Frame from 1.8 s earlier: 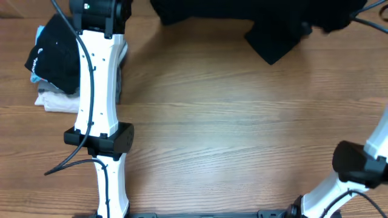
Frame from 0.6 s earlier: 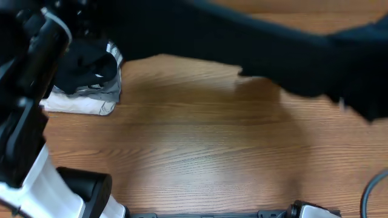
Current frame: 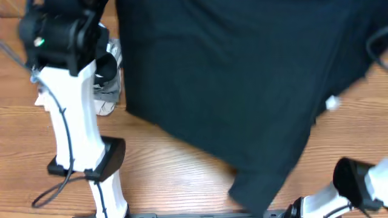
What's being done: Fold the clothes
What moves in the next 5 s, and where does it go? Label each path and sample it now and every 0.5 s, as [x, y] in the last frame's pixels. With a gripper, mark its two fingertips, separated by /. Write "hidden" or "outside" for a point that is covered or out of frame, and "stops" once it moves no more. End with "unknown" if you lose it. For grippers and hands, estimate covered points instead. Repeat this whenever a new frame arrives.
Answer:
black t-shirt: [238, 73] [255, 10] [267, 12] [244, 46] [242, 48] [235, 63] [228, 78] [226, 82] [226, 81] [226, 79] [226, 77]
robot's left gripper: outside outside outside [153, 32]/[153, 32] [157, 49]/[157, 49] [151, 103]/[152, 103] [144, 132]/[144, 132] [148, 135]/[148, 135] [142, 134]/[142, 134] [139, 128]/[139, 128] [138, 95]/[138, 95]
robot's right gripper: outside outside outside [335, 27]/[335, 27] [336, 53]/[336, 53] [322, 117]/[322, 117] [315, 141]/[316, 141] [318, 117]/[318, 117] [293, 95]/[293, 95] [286, 82]/[286, 82] [285, 83]/[286, 83]

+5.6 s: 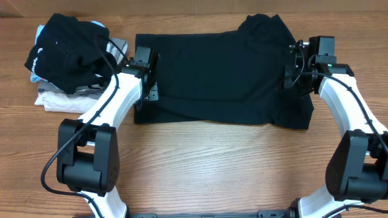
robot's left gripper: [140, 97]/[140, 97] [140, 97]/[140, 97] [140, 97]/[140, 97] [140, 97]/[140, 97] [139, 97]/[139, 97] [135, 86]/[136, 86] [121, 93]/[148, 92] [136, 121]/[155, 119] [144, 117]/[151, 116] [144, 117]/[147, 117] [143, 116]/[143, 116]
robot's right gripper: [283, 78]/[289, 78] [294, 94]/[314, 98] [296, 106]/[307, 109] [293, 109]/[301, 111] [302, 87]/[302, 87] [303, 83]/[303, 83] [296, 79]/[322, 90] [294, 103]/[315, 116] [296, 104]/[314, 114] [293, 105]/[309, 114] [306, 111]/[309, 112]

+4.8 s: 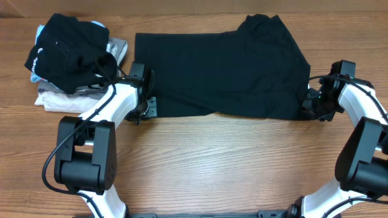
robot's left gripper: [144, 116]/[144, 116] [143, 116]/[143, 116] [141, 115]/[141, 115] [137, 116]/[137, 116] [132, 125]/[136, 125] [121, 107]/[149, 106] [144, 99]/[145, 99] [150, 110]/[150, 110] [150, 121]/[150, 121] [146, 135]/[146, 135] [145, 110]/[151, 109]
robot's right gripper: [301, 109]/[309, 113] [302, 108]/[316, 114] [300, 111]/[307, 113] [309, 111]/[309, 111] [304, 105]/[318, 111] [307, 76]/[327, 85] [282, 85]/[287, 86] [277, 101]/[277, 101] [278, 116]/[278, 116] [281, 123]/[281, 123] [281, 90]/[291, 93]

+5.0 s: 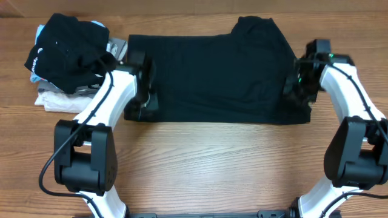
black t-shirt: [219, 76] [219, 76] [219, 76] [221, 79] [223, 83] [225, 88] [225, 92] stops
robot's left gripper: [145, 110]/[151, 109] [153, 64]/[162, 62] [156, 55]/[164, 54] [152, 64]/[161, 63] [152, 78]/[157, 78] [153, 86]/[157, 86] [152, 81]/[162, 81] [136, 49]/[155, 47] [130, 55]/[148, 54] [141, 54]/[141, 54] [141, 47]/[141, 47]
robot's right gripper: [281, 90]/[291, 93] [262, 51]/[282, 54] [253, 55]/[272, 55] [254, 61]/[273, 62] [264, 77]/[285, 80] [268, 83]/[287, 88] [282, 80]/[301, 89] [272, 46]/[294, 49] [273, 46]/[295, 48] [273, 44]/[296, 46] [272, 25]/[293, 26]

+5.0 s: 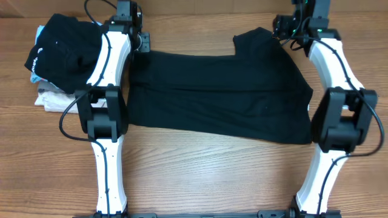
black t-shirt: [224, 92] [224, 92] [223, 92] [223, 91] [222, 91] [221, 95] [222, 101] [223, 106] stops
robot's left gripper: [141, 47]/[141, 47] [144, 46]/[144, 46] [144, 46]/[144, 46] [146, 46]/[146, 46] [137, 39]/[137, 39] [134, 51]/[134, 51] [133, 66]/[133, 66] [132, 73]/[133, 73] [136, 84]/[136, 84] [120, 88]/[140, 88] [123, 83]/[147, 86]
robot's right gripper: [272, 25]/[293, 26] [259, 36]/[277, 34] [267, 37]/[268, 37] [275, 26]/[275, 26] [286, 45]/[286, 45] [296, 61]/[296, 61] [299, 72]/[299, 72] [298, 92]/[298, 92] [298, 108]/[298, 108] [294, 108]/[305, 113] [285, 87]/[302, 94]

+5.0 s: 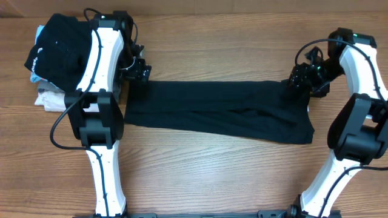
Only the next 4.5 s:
black t-shirt: [223, 109] [223, 109] [223, 109] [222, 107] [218, 100] [233, 104] [239, 107] [242, 108] [239, 106] [239, 106]
robot's left gripper: [123, 83]/[147, 86] [125, 100]/[146, 102] [138, 100]/[139, 100] [139, 91]/[139, 91] [135, 68]/[135, 68] [176, 68]/[176, 68] [205, 83]/[205, 83] [207, 79]/[233, 87] [190, 68]/[217, 78] [164, 60]/[191, 68]
robot's right gripper: [285, 87]/[302, 94] [285, 84]/[302, 91] [285, 83]/[302, 90] [285, 89]/[290, 92] [282, 104]/[282, 104] [282, 101]/[282, 101] [300, 69]/[301, 70] [309, 70]/[311, 72] [309, 78]/[314, 81] [292, 104]/[312, 114]

